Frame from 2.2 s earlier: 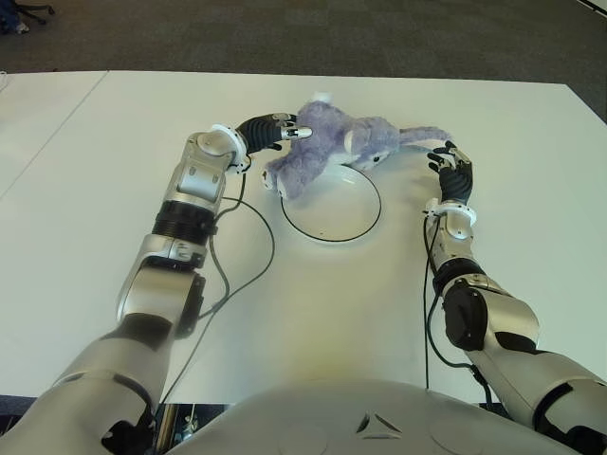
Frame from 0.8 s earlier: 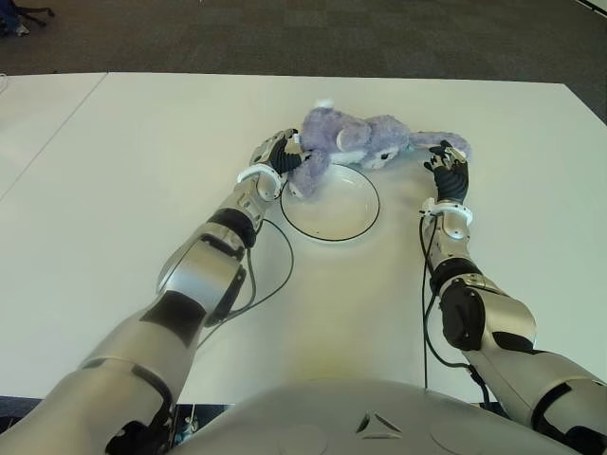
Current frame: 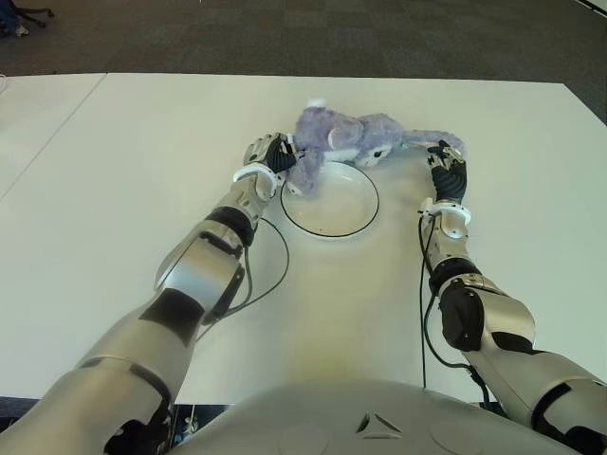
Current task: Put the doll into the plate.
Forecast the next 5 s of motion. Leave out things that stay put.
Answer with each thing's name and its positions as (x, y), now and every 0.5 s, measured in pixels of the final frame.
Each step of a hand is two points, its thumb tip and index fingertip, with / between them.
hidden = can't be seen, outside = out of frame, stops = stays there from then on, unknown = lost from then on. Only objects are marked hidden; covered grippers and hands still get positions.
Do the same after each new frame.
purple plush bunny doll: (348, 143) (342, 140) (342, 140) (340, 139) stops
left robot hand: (303, 154)/(290, 137) (299, 154)/(286, 137) (300, 153)/(286, 136) (297, 151)/(285, 130) (285, 131)/(284, 112) (288, 126)/(290, 108) (291, 121)/(297, 105) (290, 115)/(296, 93) (303, 128)/(299, 91) (311, 137)/(302, 94) (313, 140)/(303, 99)

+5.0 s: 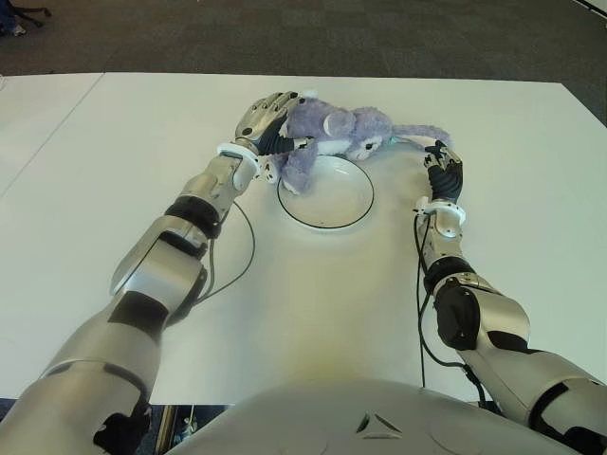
left robot hand: (313, 140)/(303, 99) (314, 140)/(304, 98) (320, 141)/(310, 98) (333, 137)/(321, 95) (354, 133)/(336, 94) (352, 135)/(331, 97) (339, 136)/(321, 100) (327, 137)/(311, 103) (314, 136)/(303, 107) (300, 129)/(299, 113) (295, 132)/(295, 118)

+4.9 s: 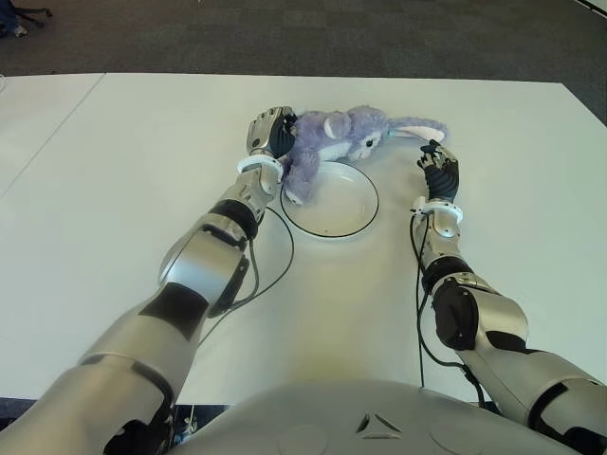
purple plush bunny doll: (338, 141) (336, 139) (340, 140) (347, 141) stops
left robot hand: (296, 131)/(296, 117) (294, 132)/(293, 117) (300, 134)/(291, 112) (310, 135)/(293, 106) (313, 134)/(298, 104) (314, 133)/(300, 102) (318, 125)/(303, 93) (333, 105)/(319, 71) (346, 96)/(331, 61) (354, 100)/(338, 67) (362, 117)/(349, 85)

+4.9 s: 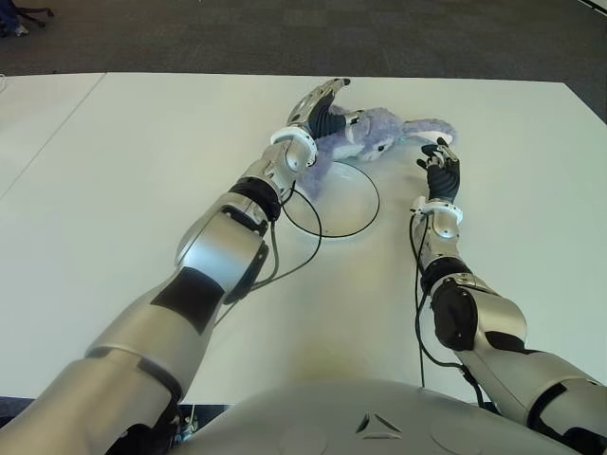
left robot hand: (361, 114)/(349, 82) (363, 132)/(349, 100) (357, 141)/(344, 108) (353, 145)/(340, 111) (349, 146)/(338, 112) (344, 146)/(336, 113) (341, 147)/(335, 114) (340, 150)/(335, 115) (340, 153)/(335, 116) (340, 154)/(335, 117) (337, 149)/(331, 117)
right robot hand: (421, 148)/(440, 138) (421, 148)/(440, 138) (419, 149)/(438, 138) (417, 149)/(436, 138) (417, 149)/(435, 138) (417, 148)/(435, 138) (416, 148)/(434, 138) (415, 148)/(431, 138) stops

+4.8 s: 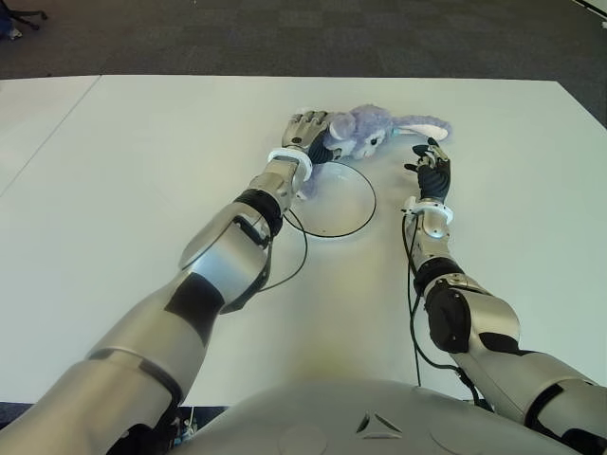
purple plush bunny doll: (343, 139) (341, 137) (341, 143) (341, 144) (340, 143) (339, 139) (336, 131) (339, 118) (344, 108) (347, 99) (335, 133)
left robot hand: (340, 153)/(334, 117) (333, 144)/(326, 117) (324, 138)/(323, 119) (323, 138)/(322, 119) (322, 136)/(322, 118) (322, 130)/(321, 113) (321, 118)/(321, 101) (325, 99)/(327, 82) (331, 86)/(335, 67) (337, 71)/(344, 51) (349, 59)/(358, 38)

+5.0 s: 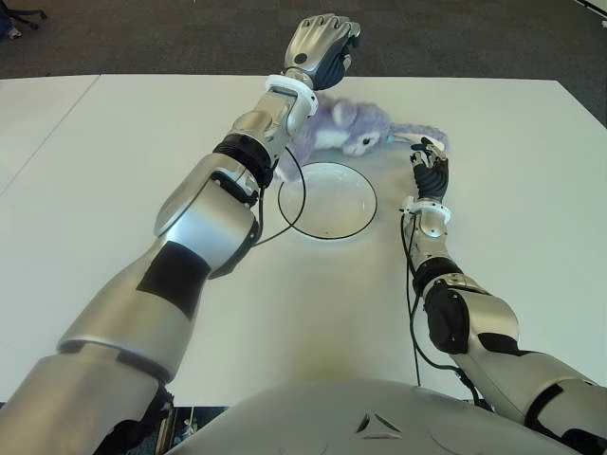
left robot hand: (349, 59)/(358, 38) (348, 37)/(359, 14) (340, 23)/(350, 4) (326, 45)/(334, 27) (311, 94)/(317, 68) (311, 132)/(314, 95) (316, 144)/(317, 101) stops
right robot hand: (411, 147)/(423, 138) (410, 147)/(423, 138) (410, 147)/(423, 137) (410, 147)/(423, 137) (408, 146)/(422, 137) (407, 146)/(420, 137) (406, 145)/(420, 134) (407, 142)/(421, 129) (411, 134)/(425, 118) (414, 126)/(428, 103) (411, 124)/(427, 94)

